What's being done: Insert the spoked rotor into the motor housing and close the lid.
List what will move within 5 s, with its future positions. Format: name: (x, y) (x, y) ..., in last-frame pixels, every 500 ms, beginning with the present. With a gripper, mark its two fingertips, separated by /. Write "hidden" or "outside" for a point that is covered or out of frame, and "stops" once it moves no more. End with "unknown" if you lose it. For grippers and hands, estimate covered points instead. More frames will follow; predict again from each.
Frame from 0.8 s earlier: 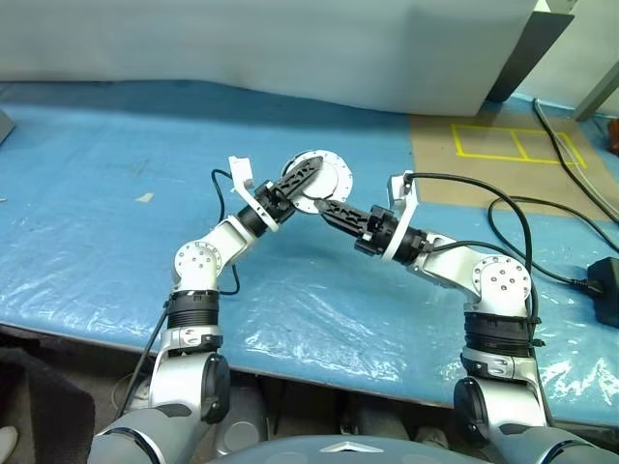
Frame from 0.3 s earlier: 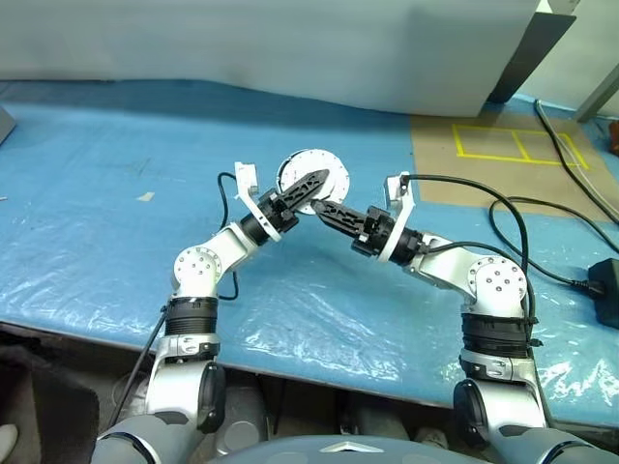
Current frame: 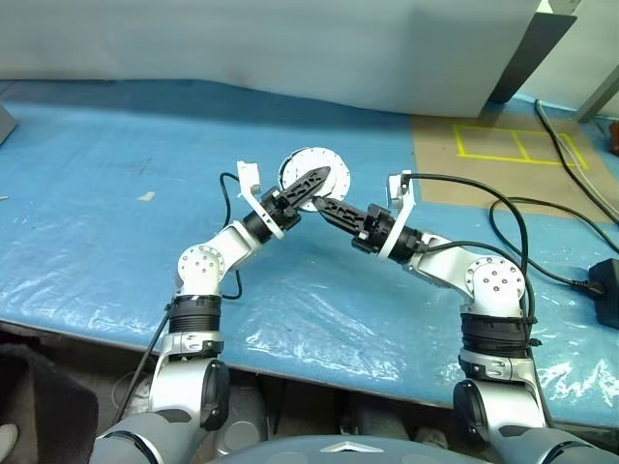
round silver motor housing: (314, 179) (278, 172) (201, 176) (179, 190) (150, 202) (158, 203) stops
left gripper: (330, 167)/(321, 180) (288, 158)/(280, 172) (212, 163)/(198, 177) (192, 180)/(179, 194) (166, 188)/(155, 203) (209, 206)/(203, 223) (293, 211)/(286, 221) (321, 207)/(302, 206) (325, 207)/(304, 203) (325, 204)/(303, 201) (324, 200)/(302, 199)
right gripper: (312, 198)/(318, 207) (316, 194)/(320, 205) (309, 198)/(316, 209) (305, 201)/(311, 210) (301, 207)/(308, 215) (298, 213)/(304, 220) (308, 212)/(311, 219) (335, 206)/(354, 205) stops

